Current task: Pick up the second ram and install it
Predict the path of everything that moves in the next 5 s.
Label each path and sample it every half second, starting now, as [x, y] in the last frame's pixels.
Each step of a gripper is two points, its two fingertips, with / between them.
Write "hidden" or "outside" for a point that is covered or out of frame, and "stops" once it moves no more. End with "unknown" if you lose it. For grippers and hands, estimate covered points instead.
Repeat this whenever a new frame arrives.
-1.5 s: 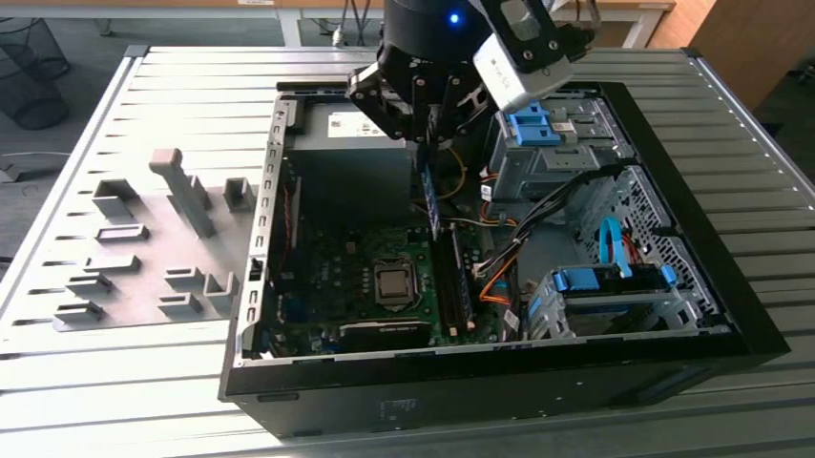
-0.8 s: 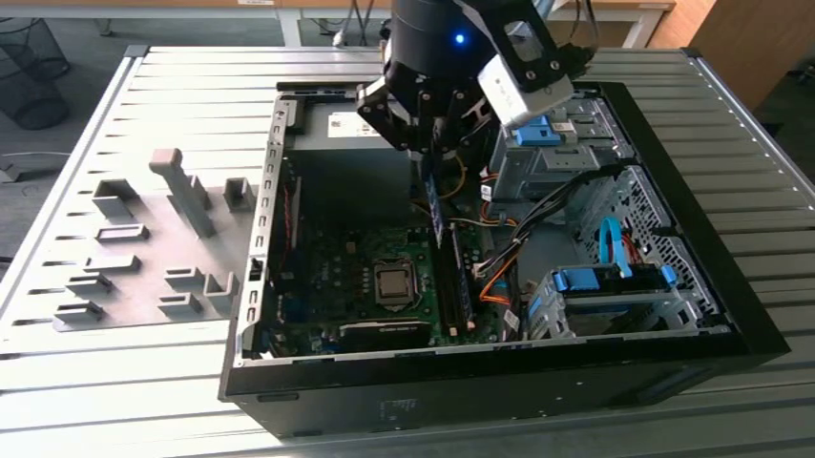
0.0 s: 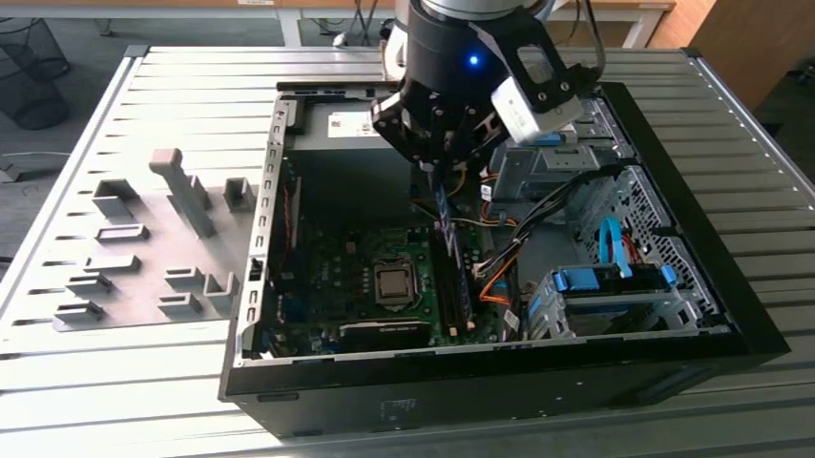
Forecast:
RAM stick: [444, 218] [445, 221] [445, 225] [446, 228] [446, 231] [446, 234] [446, 237] [447, 240] [448, 245] [450, 249] [450, 254]
gripper: [440, 192]/[436, 192] [441, 197]/[437, 197] [441, 200]/[437, 200] [441, 202]/[437, 202] [440, 207]/[436, 208] [439, 212]/[435, 212] [439, 212]/[435, 212] [439, 214]/[435, 215] [441, 219]/[438, 219] [446, 224]/[442, 224] [447, 228]/[443, 229]

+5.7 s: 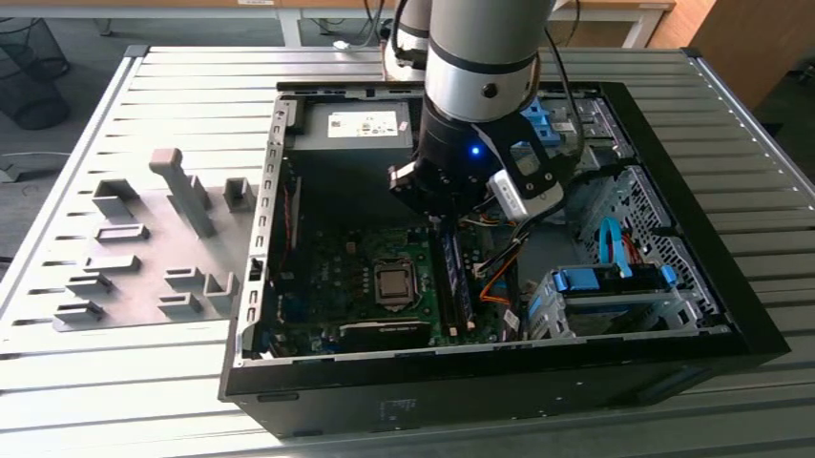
RAM stick: [450, 261] [450, 263] [451, 266] [450, 270] [450, 271] [448, 272] [447, 276] stops
gripper: [446, 236]/[443, 236] [447, 236]/[443, 236] [447, 243]/[443, 244] [447, 248]/[444, 248] [447, 250]/[443, 250] [447, 252]/[443, 252] [446, 257]/[442, 257] stops

